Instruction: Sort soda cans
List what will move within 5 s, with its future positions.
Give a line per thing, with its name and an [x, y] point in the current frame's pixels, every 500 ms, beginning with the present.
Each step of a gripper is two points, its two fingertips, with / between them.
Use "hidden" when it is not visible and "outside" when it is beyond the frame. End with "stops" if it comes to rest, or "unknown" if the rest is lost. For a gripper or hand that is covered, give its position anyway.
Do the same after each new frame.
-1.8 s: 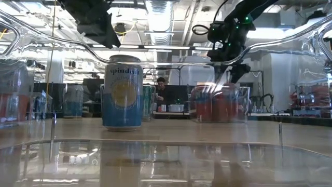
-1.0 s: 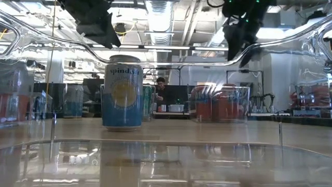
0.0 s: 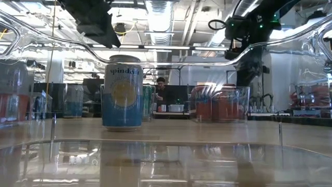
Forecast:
robot's left gripper: [112, 47]/[120, 45] [112, 47]/[120, 45] [112, 47]/[119, 46] [105, 53]/[113, 53] [101, 59]/[108, 57] [103, 66]/[112, 64] [118, 49]/[125, 47] [99, 46]/[102, 37] [56, 61]/[65, 56] [25, 63]/[32, 54] [37, 63]/[41, 54]
robot's right gripper: [237, 89]/[239, 89] [231, 91]/[233, 92] [229, 102]/[231, 103] [225, 77]/[227, 78] [207, 20]/[208, 23] [211, 1]/[211, 5] [202, 22]/[203, 25] [203, 24]/[204, 27] [202, 12]/[202, 15] [202, 11]/[202, 14] [209, 1]/[209, 5]

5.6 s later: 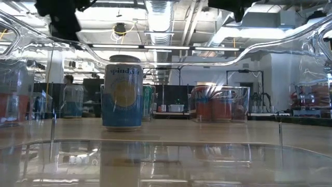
blue and white Spindrift lemon can: [123, 93] [123, 93] [123, 93] [125, 64] [127, 29] [129, 0] hidden [99, 10] [104, 29] [107, 46] [104, 54]
robot's left gripper: [82, 48]/[80, 30] [118, 48]/[108, 33] [129, 72]/[117, 63] [131, 74]/[125, 66] [140, 42]/[135, 28] outside outside outside [131, 16]/outside [134, 21]/outside [132, 25]/outside
robot's right gripper: [209, 1]/[209, 4] outside outside outside outside [220, 6]/[219, 10] [224, 2]/[224, 5] [224, 4]/[224, 7] [225, 6]/[224, 10] [225, 8]/[225, 11] [226, 9]/[225, 13]

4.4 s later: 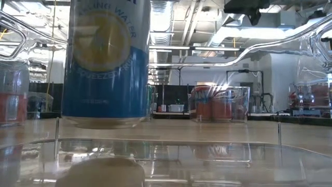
blue and white Spindrift lemon can: [108, 44] [104, 53] [101, 61] [100, 64] stops
robot's left gripper: [134, 20]/outside [134, 23]/outside [130, 27]/outside [140, 16]/outside outside [90, 17]/[107, 15] [88, 51]/[105, 53] [77, 68]/[94, 70] [74, 74]/[93, 77] [67, 85]/[87, 91] [74, 91]/[93, 96]
robot's right gripper: [225, 7]/[225, 11] [226, 9]/[225, 13] [226, 10]/[226, 13] [227, 7]/[227, 10] [227, 6]/[226, 10] [227, 6]/[226, 10] [226, 7]/[226, 11] [227, 11]/[226, 15] [227, 18]/[227, 21] [229, 22]/[229, 25] [229, 22]/[229, 25]

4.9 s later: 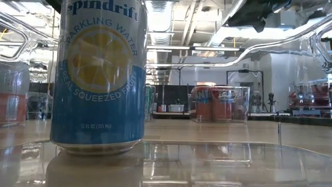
blue and white Spindrift lemon can: hidden hidden hidden hidden hidden [152, 10] [187, 0] [195, 0] [199, 20] [202, 40] [195, 58]
robot's left gripper: [70, 90]/[90, 95] [79, 93]/[98, 96] [82, 91]/[96, 94] [86, 61]/[98, 59] [108, 33]/[111, 23] [142, 6]/outside outside outside [188, 8]/outside [191, 27]/outside [191, 38]/[173, 7]

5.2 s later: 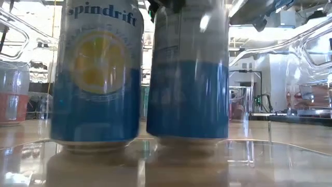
robot's left gripper: [191, 39]/[171, 4] outside outside outside outside outside outside outside outside outside outside

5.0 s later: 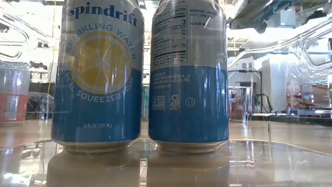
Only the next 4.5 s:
blue and white Spindrift lemon can: [99, 67] [99, 67] [101, 66] [104, 66] [106, 66] [107, 66] [106, 65] [106, 64] hidden hidden
blue and white Spindrift lemon can: hidden hidden hidden hidden hidden [60, 0] [60, 0] [60, 0] [65, 39] [69, 41]

